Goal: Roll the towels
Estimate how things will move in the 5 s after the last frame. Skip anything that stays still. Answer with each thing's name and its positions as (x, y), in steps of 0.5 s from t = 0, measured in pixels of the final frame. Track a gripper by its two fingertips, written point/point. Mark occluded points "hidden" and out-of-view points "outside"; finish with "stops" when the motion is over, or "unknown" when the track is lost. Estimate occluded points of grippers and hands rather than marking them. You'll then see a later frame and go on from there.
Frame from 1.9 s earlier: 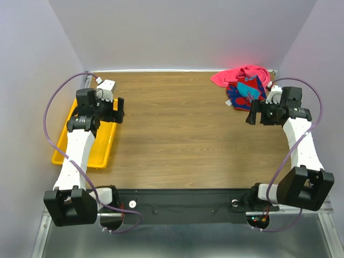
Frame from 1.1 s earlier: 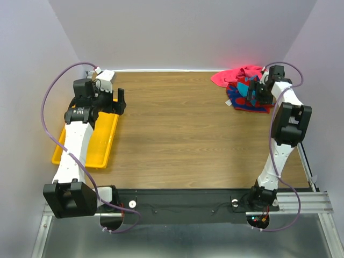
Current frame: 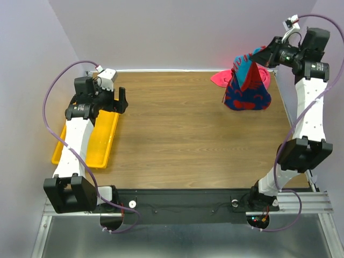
red and blue patterned towel: (247, 86) (220, 113) (217, 120) (221, 122) (223, 124) (224, 126) (209, 131) (198, 134) stops
robot's left gripper: (111, 99)/(128, 104) (116, 96)/(132, 102) (140, 105)/(152, 114) (182, 110)/(190, 117) (193, 116)/(200, 121) (199, 117)/(200, 118) (181, 123)/(181, 123) (160, 125)/(160, 125) (161, 124)/(161, 124) (162, 121)/(162, 121) (161, 120)/(161, 120)
robot's right gripper: (250, 57)/(250, 57) (231, 85)/(231, 85) (229, 91)/(229, 91) (234, 94)/(234, 94) (239, 98)/(239, 98) (241, 101)/(241, 101) (241, 115)/(241, 115) (233, 118)/(239, 124) (237, 127)/(247, 129) (231, 148)/(242, 145) (232, 149)/(232, 149)

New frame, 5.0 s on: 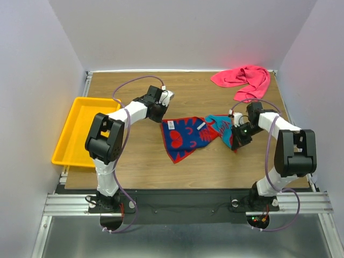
red and blue patterned towel: (197, 134) (196, 133) (207, 124) (222, 136) (230, 145) (231, 146) (231, 146) (233, 135) (220, 132) (210, 138) (207, 135)
robot's left gripper: (161, 120)/(161, 120) (160, 120)/(160, 120) (153, 103)/(153, 103) (143, 117)/(143, 117) (168, 127)/(172, 136) (198, 160)/(199, 172) (203, 169)/(204, 178) (196, 152)/(196, 152) (170, 135)/(170, 135) (158, 129)/(158, 129) (160, 111)/(160, 111)
robot's right gripper: (232, 149)/(232, 149) (241, 122)/(241, 122) (259, 116)/(259, 116) (261, 118)/(261, 118) (259, 123)/(259, 123) (262, 125)/(262, 125) (262, 125)/(262, 125) (263, 121)/(263, 121) (266, 114)/(266, 114) (263, 116)/(263, 116) (242, 109)/(244, 115)

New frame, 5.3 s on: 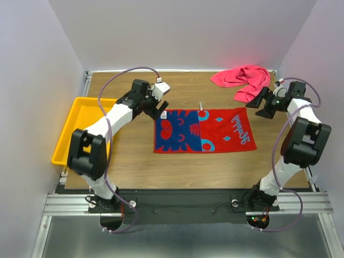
red and blue patterned towel: (204, 131) (204, 131) (205, 137) (205, 140) (205, 140) (205, 140) (205, 140) (205, 140) (205, 140) (205, 140) (199, 137)
robot's left gripper: (150, 103)/(161, 114) (164, 132)/(166, 136) (153, 150)/(154, 151) (145, 125)/(153, 140) (153, 80)/(166, 90) (154, 95)/(165, 104) (155, 101)/(165, 107) (157, 111)/(165, 116) (157, 114)/(163, 118) (162, 116)/(162, 116) (154, 112)/(154, 112)
robot's right gripper: (246, 106)/(255, 113) (241, 135)/(247, 135) (241, 149)/(247, 146) (239, 139)/(251, 133) (248, 99)/(261, 98) (250, 119)/(257, 119) (250, 123)/(253, 122) (250, 123)/(250, 123) (248, 124)/(248, 124) (247, 124)/(247, 124) (246, 117)/(246, 117)

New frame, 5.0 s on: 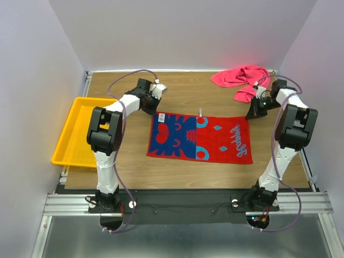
red and blue patterned towel: (199, 138) (197, 127) (196, 134) (196, 137) (197, 139) (197, 140) (197, 140) (197, 140) (197, 140) (196, 141) (195, 136)
robot's left gripper: (155, 113)/(155, 113) (151, 104)/(151, 104) (146, 118)/(146, 118) (145, 134)/(145, 134) (148, 136)/(148, 136) (147, 137)/(149, 140) (150, 133)/(153, 141) (157, 132)/(158, 134) (151, 142)/(153, 145) (158, 135)/(160, 139) (169, 115)/(171, 117)
robot's right gripper: (246, 119)/(246, 119) (247, 111)/(247, 111) (247, 124)/(247, 124) (246, 139)/(246, 139) (246, 139)/(246, 139) (246, 143)/(247, 143) (246, 131)/(249, 129) (235, 131)/(237, 130) (237, 140)/(239, 139) (238, 145)/(240, 144) (227, 159)/(229, 157)

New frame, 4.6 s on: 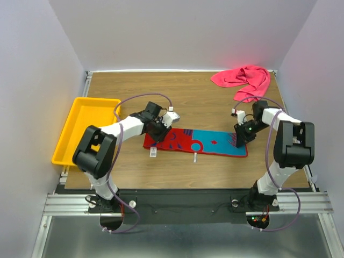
red and blue patterned towel: (196, 141) (195, 134) (195, 130) (195, 130) (193, 133) (190, 134) (188, 134) stops
robot's left gripper: (161, 137)/(163, 140) (173, 107)/(176, 109) (164, 97)/(169, 100) (168, 110)/(173, 113) (164, 112)/(170, 114) (152, 98)/(161, 106) (152, 104)/(160, 113) (159, 118)/(164, 128) (183, 168)/(180, 181) (193, 177)/(192, 184) (192, 178)/(192, 183)
robot's right gripper: (238, 147)/(239, 147) (224, 160)/(226, 158) (207, 152)/(208, 151) (217, 160)/(218, 158) (205, 170)/(205, 170) (192, 164)/(192, 163) (201, 173)/(201, 172) (201, 175)/(202, 174) (201, 136)/(204, 136) (207, 132)/(211, 133) (209, 134)/(213, 134)

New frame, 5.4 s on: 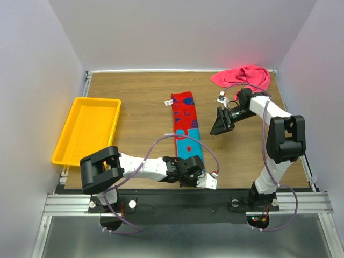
robot's left gripper: (193, 181)/(193, 181) (192, 183)/(192, 183) (192, 150)/(192, 150) (187, 141)/(187, 141) (188, 138)/(188, 138) (188, 135)/(188, 138) (177, 119)/(180, 132) (173, 146)/(174, 161) (185, 152)/(185, 166) (186, 154)/(186, 158) (188, 157)/(188, 158)
robot's right gripper: (210, 134)/(214, 135) (210, 132)/(215, 133) (210, 128)/(216, 128) (211, 128)/(216, 128) (211, 129)/(217, 129) (211, 130)/(217, 130) (208, 131)/(210, 131) (192, 146)/(193, 147) (190, 145)/(193, 147) (188, 141)/(195, 145) (202, 118)/(213, 114)

